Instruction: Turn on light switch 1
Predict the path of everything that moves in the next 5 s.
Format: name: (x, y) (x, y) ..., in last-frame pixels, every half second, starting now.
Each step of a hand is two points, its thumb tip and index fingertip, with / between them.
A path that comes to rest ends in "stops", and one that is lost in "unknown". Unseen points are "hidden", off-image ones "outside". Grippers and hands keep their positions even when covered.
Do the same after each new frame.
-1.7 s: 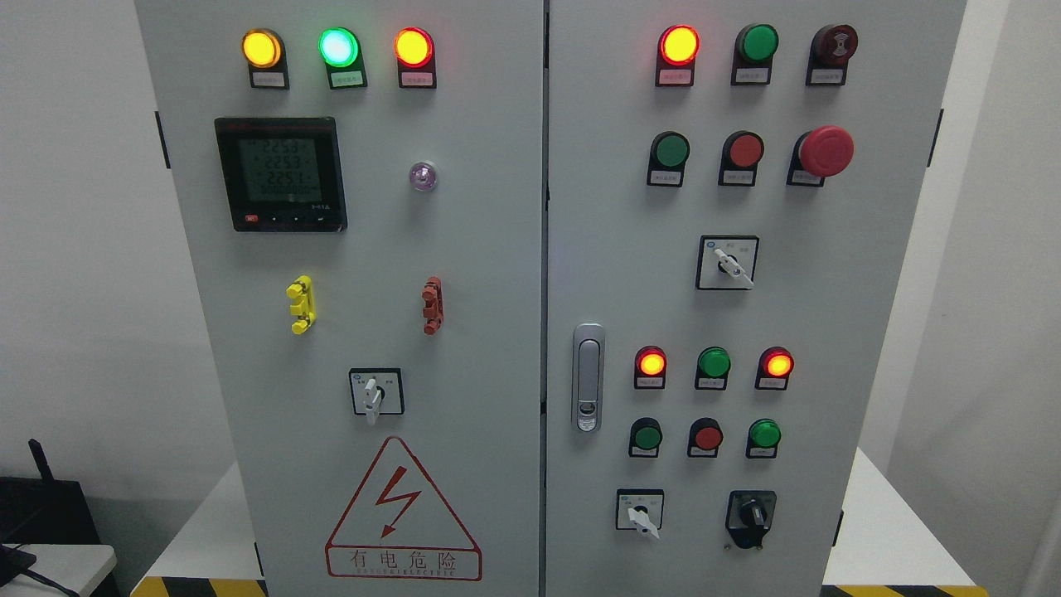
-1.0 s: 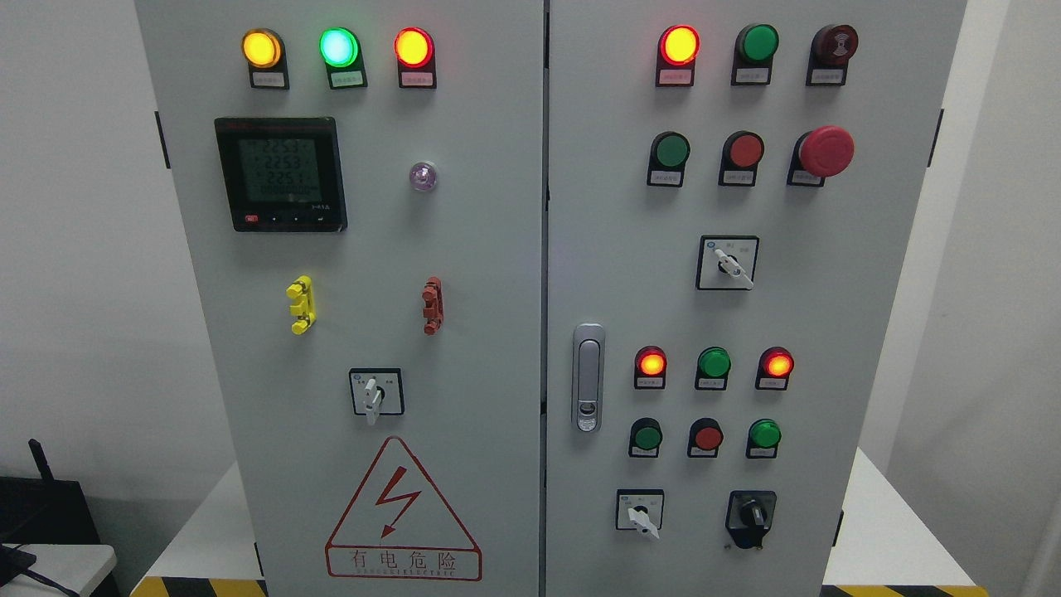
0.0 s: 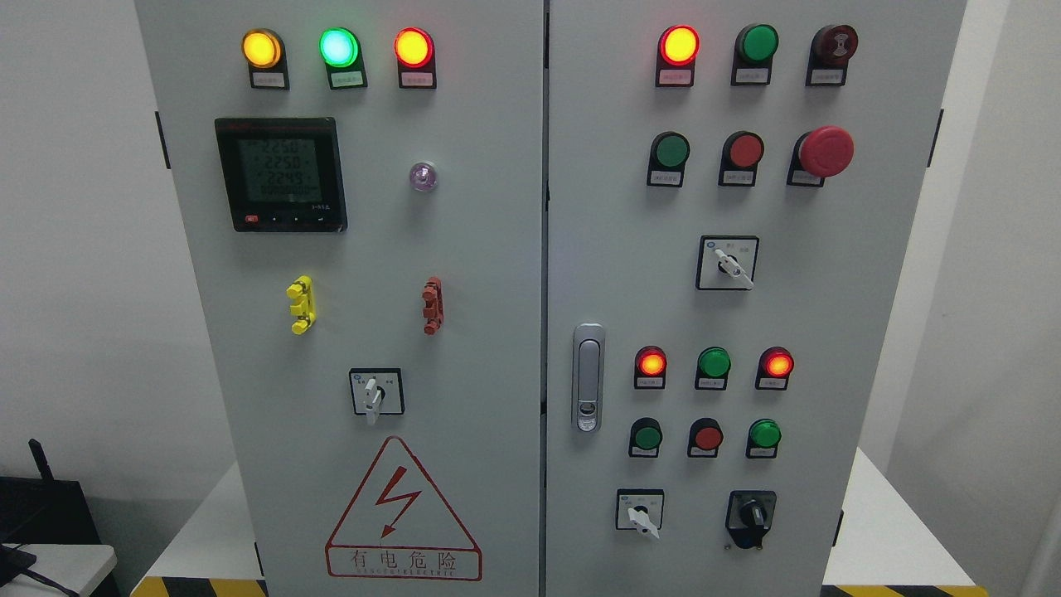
left robot hand: outside outside outside outside outside outside outside outside (207, 541)/(229, 517) (255, 516)/(264, 501) (303, 491)/(299, 485)

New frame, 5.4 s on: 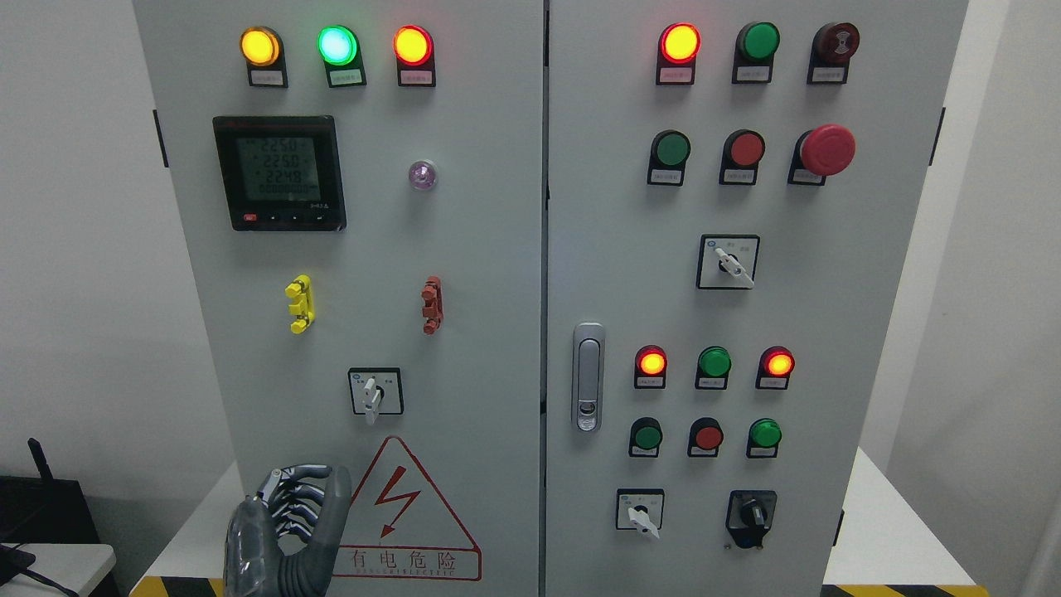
left robot hand: (343, 471)/(328, 471) (354, 454)/(336, 461) (364, 439)/(342, 451) (367, 426)/(346, 440) (369, 414)/(349, 429) (370, 407)/(349, 420) (373, 402)/(353, 415) (380, 399)/(360, 413) stops

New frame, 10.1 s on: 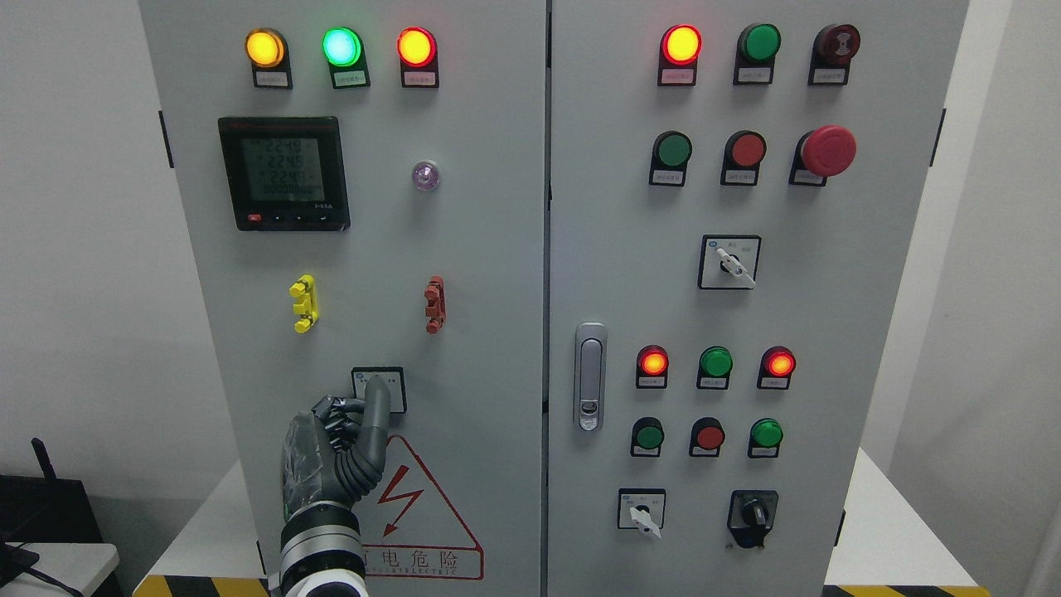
left robot hand: (376, 380)/(365, 405) (378, 377)/(366, 404) (377, 376)/(366, 403) (374, 374)/(365, 403) (374, 372)/(364, 402) (373, 371)/(363, 402) (374, 370)/(362, 402) (377, 370)/(361, 403) (380, 372)/(357, 403) (381, 385)/(355, 415) (387, 450)/(364, 469)

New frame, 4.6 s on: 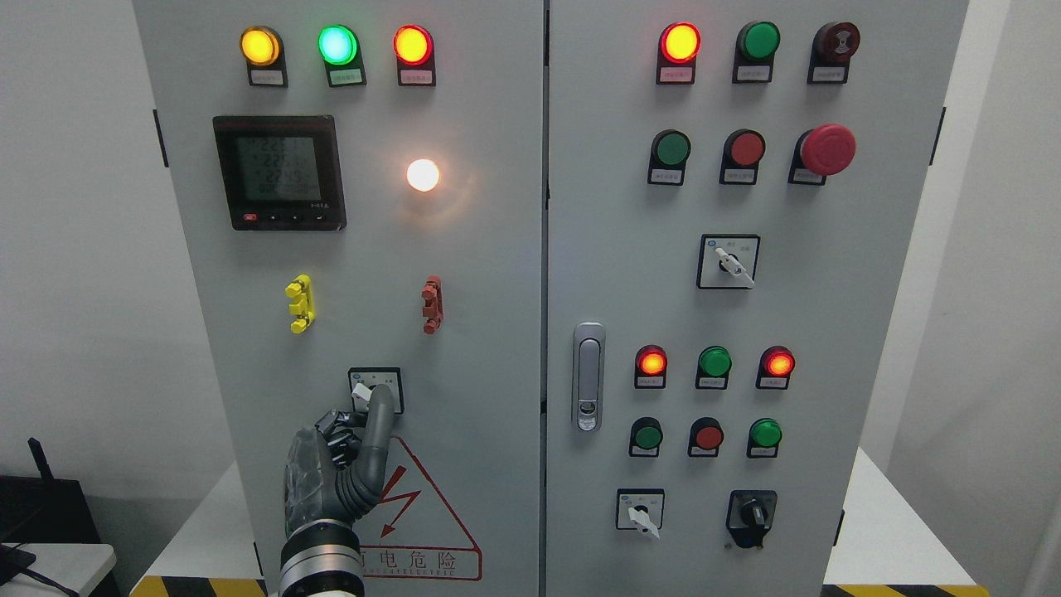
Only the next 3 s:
left robot hand: (381, 388)/(355, 418) (388, 467)/(367, 483) outside outside outside outside outside

